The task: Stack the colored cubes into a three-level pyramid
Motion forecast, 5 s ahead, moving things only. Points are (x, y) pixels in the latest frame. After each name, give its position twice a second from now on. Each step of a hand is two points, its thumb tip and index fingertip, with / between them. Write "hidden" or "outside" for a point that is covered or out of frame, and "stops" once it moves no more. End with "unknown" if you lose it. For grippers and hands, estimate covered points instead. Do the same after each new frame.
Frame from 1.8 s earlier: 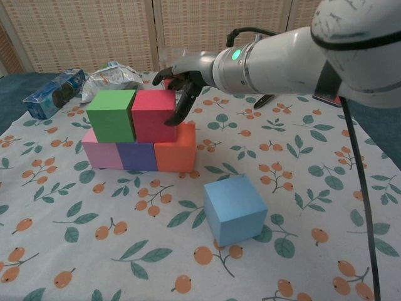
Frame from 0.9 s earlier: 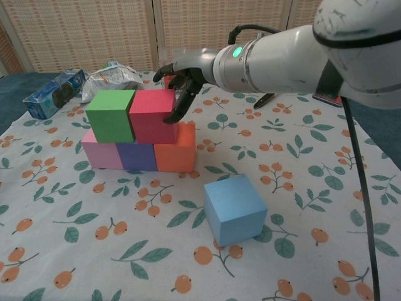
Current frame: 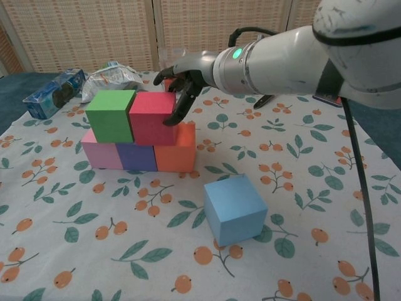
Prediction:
right robot hand: (164, 123)/(155, 85) (162, 120)/(155, 82) (163, 118)/(156, 80) (164, 118)/(156, 87) (165, 117)/(158, 92) (162, 118)/(155, 92) (161, 119)/(155, 92) (161, 121)/(157, 81) (162, 122)/(158, 82) (177, 104)/(170, 62) (202, 78)/(195, 36)

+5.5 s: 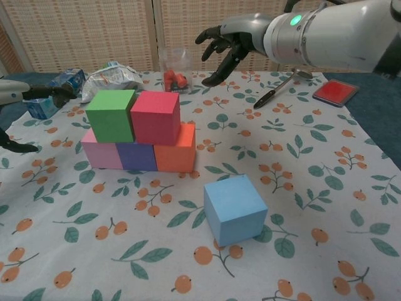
light blue cube: (234, 209) (234, 209) (234, 209) (234, 209) (234, 209) (234, 209) (234, 209) (234, 209) (232, 188) (221, 120) (155, 69)
left robot hand: (38, 149)/(76, 97) (59, 152)/(96, 99) (61, 157)/(98, 102) (62, 160)/(98, 105) (53, 160)/(92, 107) (16, 149)/(51, 92) (0, 141)/(9, 84) (0, 145)/(3, 87) outside (0, 144)/(3, 87) outside
right robot hand: (202, 83)/(196, 43) (216, 82)/(211, 43) (222, 86)/(216, 48) (225, 87)/(218, 49) (230, 87)/(220, 48) (260, 109)/(229, 60) (315, 198)/(254, 137) (278, 220)/(220, 154) (258, 200)/(214, 147) (239, 129)/(208, 87) (168, 73)/(148, 38)

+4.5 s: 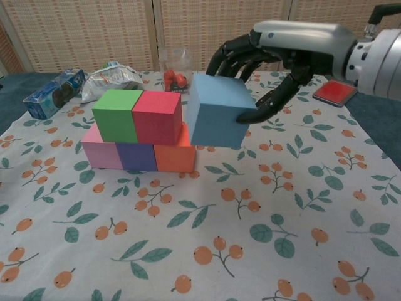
light blue cube: (219, 111) (151, 66) (127, 66) (127, 74) (128, 78) (129, 80) (130, 81) (131, 82) (131, 82) (133, 81) (134, 79)
left robot hand: (0, 144)/(3, 87) outside (0, 150)/(6, 92) stops
right robot hand: (237, 120)/(207, 78) (163, 69)/(144, 35) (133, 68)/(125, 38) (130, 76)/(125, 45) (130, 79)/(125, 48) (131, 82)/(126, 50) (132, 83)/(127, 51) (133, 84)/(128, 51) (134, 85)/(127, 38) (137, 82)/(129, 36) (138, 78)/(129, 32)

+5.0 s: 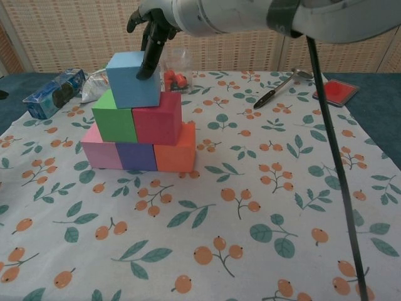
left robot hand: (0, 154)/(8, 94) (0, 154)/(7, 94) (0, 158)/(9, 98) (0, 160)/(10, 101) (0, 161)/(10, 101) (0, 161)/(10, 101) (0, 162)/(9, 102) (0, 161)/(8, 101) (0, 158)/(12, 96) (11, 168)/(42, 105) (39, 174)/(72, 116)
right robot hand: (138, 78)/(129, 32) (133, 75)/(128, 30) (132, 77)/(129, 28) (133, 80)/(131, 31) (134, 80)/(133, 29) (133, 81)/(132, 30) (133, 82)/(130, 33) (133, 85)/(130, 35) (170, 44)/(162, 7) (226, 77)/(212, 26) (220, 116)/(200, 70)

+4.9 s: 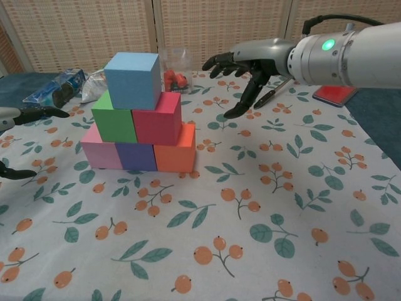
left robot hand: (36, 174)/(69, 115) (53, 175)/(86, 119) (68, 177)/(100, 121) (71, 178)/(103, 122) (71, 180)/(103, 124) (64, 181)/(99, 126) (43, 191)/(77, 137) (51, 193)/(81, 141) (64, 193)/(90, 143) (58, 197)/(88, 142) (15, 164)/(43, 105)
right robot hand: (224, 116)/(203, 70) (203, 117)/(188, 71) (186, 118)/(176, 72) (183, 118)/(174, 72) (181, 119)/(172, 73) (191, 119)/(180, 73) (205, 133)/(191, 88) (201, 142)/(187, 97) (194, 148)/(181, 103) (197, 148)/(184, 103) (231, 119)/(214, 68)

